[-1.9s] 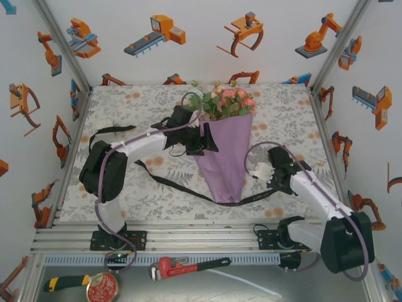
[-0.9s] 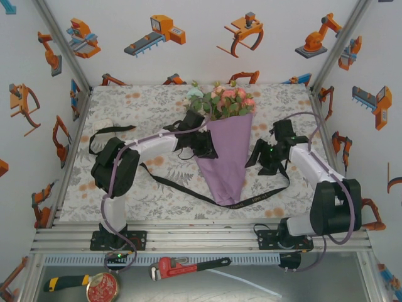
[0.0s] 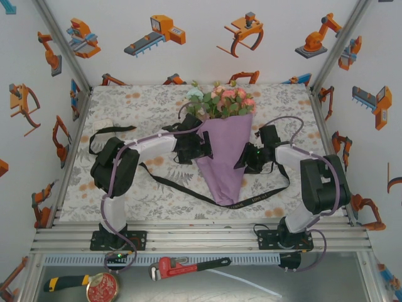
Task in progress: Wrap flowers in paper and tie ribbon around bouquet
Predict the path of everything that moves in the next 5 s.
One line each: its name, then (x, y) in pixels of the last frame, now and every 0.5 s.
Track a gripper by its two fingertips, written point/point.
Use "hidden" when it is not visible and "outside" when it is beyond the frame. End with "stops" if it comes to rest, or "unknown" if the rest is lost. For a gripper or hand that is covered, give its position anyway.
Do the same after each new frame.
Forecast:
flower bouquet in purple paper: (223, 137) (222, 137) (221, 137) (221, 146) (221, 150) stops
black ribbon with gold lettering: (178, 187) (178, 187) (178, 187) (178, 187) (178, 187) (178, 187) (178, 187) (179, 189) (178, 193) (176, 195) (179, 185)
robot's left gripper: (190, 153)/(208, 148) (197, 151)/(204, 146) (201, 148)/(201, 148) (198, 158)/(198, 158) (194, 162)/(203, 157) (188, 158)/(204, 148) (168, 148)/(184, 136) (128, 162)/(143, 145) (121, 164)/(135, 149) (113, 156)/(123, 148) (124, 141)/(124, 141)
robot's right gripper: (239, 159)/(246, 164) (236, 157)/(242, 161) (236, 157)/(238, 157) (234, 169)/(235, 170) (238, 163)/(249, 168) (274, 155)/(286, 163) (284, 164)/(294, 170) (288, 166)/(288, 166) (300, 126)/(300, 126) stops

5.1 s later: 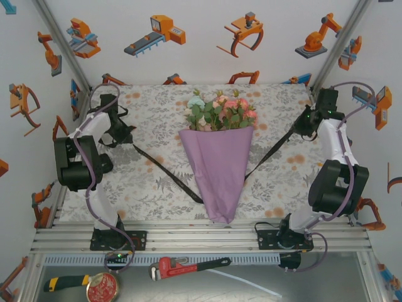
black ribbon with gold lettering: (180, 181) (184, 173) (185, 168) (186, 163) (187, 159) (200, 159) (203, 158) (204, 157) (205, 157) (208, 156) (211, 157)
robot's left gripper: (123, 135)/(123, 135) (121, 124)/(121, 124) (137, 129)/(137, 129) (145, 159)/(145, 159) (153, 153)/(153, 153) (229, 133)/(236, 136) (163, 107)/(174, 104) (145, 137)/(157, 129) (146, 138)/(158, 130) (174, 130)/(186, 129) (235, 154)/(239, 166)
robot's right gripper: (299, 122)/(299, 122) (303, 117)/(303, 117) (246, 108)/(246, 108) (165, 135)/(173, 133) (187, 118)/(195, 117) (245, 133)/(256, 136) (217, 127)/(226, 124) (186, 140)/(189, 131) (189, 137)/(189, 137) (231, 101)/(231, 101) (256, 113)/(256, 113)

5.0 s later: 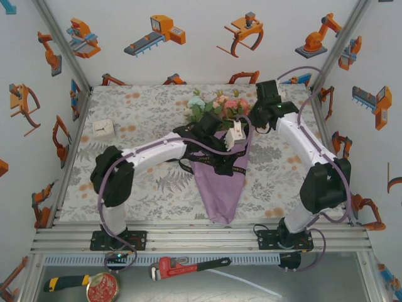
robot's left gripper: (235, 154)/(239, 166) (236, 160)/(238, 170) (236, 165)/(236, 165) (237, 149)/(237, 149) (236, 147)/(236, 147) (237, 142)/(237, 142) stops
robot's right gripper: (256, 113)/(256, 113) (258, 108)/(258, 108) (260, 108)/(260, 108) (246, 125)/(246, 125) (233, 149)/(237, 151) (234, 144)/(237, 147) (235, 145)/(239, 147) (245, 137)/(245, 137) (228, 139)/(228, 139) (231, 151)/(234, 152) (235, 143)/(241, 146)

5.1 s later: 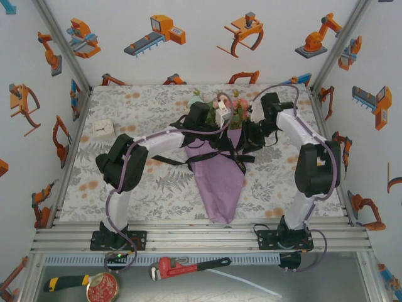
black ribbon with gold lettering: (213, 155) (212, 154) (212, 154) (213, 154) (214, 154) (215, 155) (216, 156) (218, 156) (221, 156) (224, 157) (226, 160)
robot's left gripper: (236, 139)/(236, 139) (240, 135)/(240, 135) (240, 138)/(240, 138) (240, 138)/(240, 138) (240, 138)/(240, 138) (235, 138)/(239, 139) (191, 116)/(198, 114) (161, 163)/(164, 153) (170, 164)/(172, 158) (158, 158)/(158, 158) (126, 166)/(126, 166)
robot's right gripper: (237, 141)/(243, 144) (244, 145)/(249, 148) (241, 145)/(248, 150) (246, 146)/(247, 146) (243, 138)/(243, 138) (275, 142)/(275, 142) (277, 140)/(277, 140) (272, 137)/(272, 137) (274, 136)/(274, 136) (291, 129)/(291, 129) (319, 141)/(319, 141)

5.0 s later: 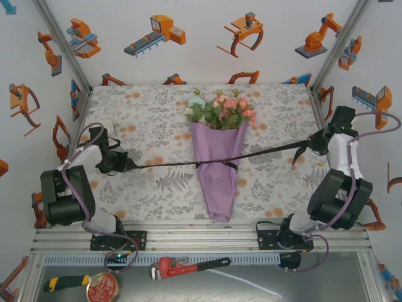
flower bouquet in purple paper: (219, 148) (214, 138) stops
black ribbon with gold lettering: (226, 160) (221, 154) (221, 155) (221, 155) (221, 155) (221, 156) (220, 156) (219, 156) (218, 157) (217, 158) (216, 159)
robot's left gripper: (125, 166)/(125, 166) (100, 155)/(100, 155) (109, 147)/(112, 141) (162, 132)/(173, 138) (177, 147)/(183, 159) (187, 153)/(188, 154) (180, 151)/(180, 151) (170, 150)/(170, 150) (201, 140)/(202, 141) (164, 127)/(173, 128) (173, 141)/(181, 137)
robot's right gripper: (319, 140)/(319, 140) (326, 139)/(326, 139) (322, 146)/(325, 152) (256, 125)/(267, 122) (225, 158)/(230, 150) (226, 154)/(226, 154) (240, 149)/(240, 149) (257, 155)/(257, 155) (226, 133)/(227, 134) (245, 130)/(258, 131) (238, 157)/(249, 162)

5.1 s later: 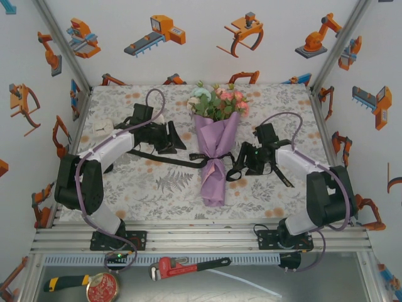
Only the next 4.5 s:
black ribbon with gold lettering: (215, 159) (215, 159) (217, 158) (218, 157) (216, 157) (214, 157) (212, 157) (209, 157) (206, 158) (203, 159)
robot's left gripper: (174, 142)/(182, 138) (177, 148)/(184, 145) (190, 146)/(194, 143) (200, 150)/(209, 149) (199, 149)/(201, 149) (200, 137)/(202, 137) (207, 150)/(207, 150) (209, 143)/(209, 143) (210, 140)/(210, 141) (187, 141)/(188, 142)
robot's right gripper: (237, 160)/(247, 165) (237, 167)/(242, 170) (244, 134)/(244, 134) (242, 140)/(242, 140) (241, 140)/(241, 140) (237, 136)/(237, 136) (195, 120)/(202, 125) (206, 118)/(213, 122) (229, 128)/(233, 131) (203, 153)/(211, 152)

